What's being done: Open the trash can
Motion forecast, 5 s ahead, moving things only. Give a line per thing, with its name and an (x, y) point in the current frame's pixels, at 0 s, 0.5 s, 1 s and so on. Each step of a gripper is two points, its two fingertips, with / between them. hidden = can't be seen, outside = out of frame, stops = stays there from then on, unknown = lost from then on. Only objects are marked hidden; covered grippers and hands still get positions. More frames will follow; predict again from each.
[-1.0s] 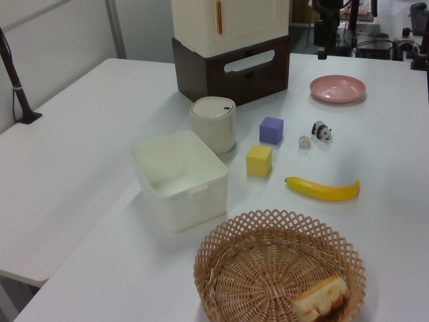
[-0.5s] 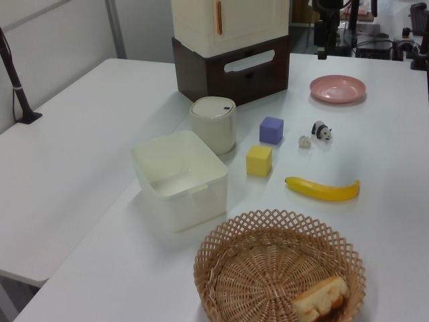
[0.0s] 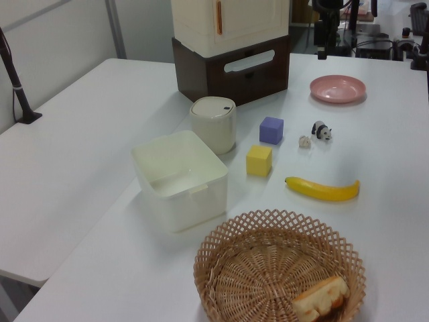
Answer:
robot gripper: (322, 59)/(322, 58) (321, 60)/(322, 58) (316, 57)/(318, 56) (314, 57)/(315, 56) (315, 55)/(316, 54) (309, 53)/(310, 52) (276, 58)/(277, 57) (248, 75)/(249, 73) (232, 92)/(233, 91) (223, 106)/(224, 105) (222, 100)/(223, 98)

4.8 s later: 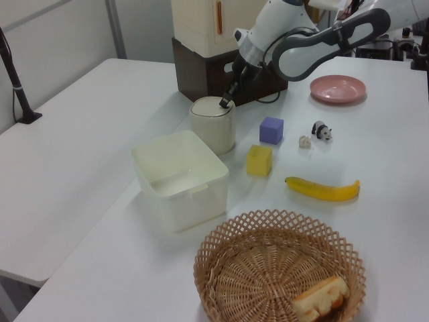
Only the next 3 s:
robot gripper: (223, 106)/(224, 105) (220, 85)/(221, 84) (247, 64)/(249, 63) (289, 55)/(291, 54) (303, 54)/(304, 52) (314, 54)/(315, 53) (320, 56)/(320, 54)

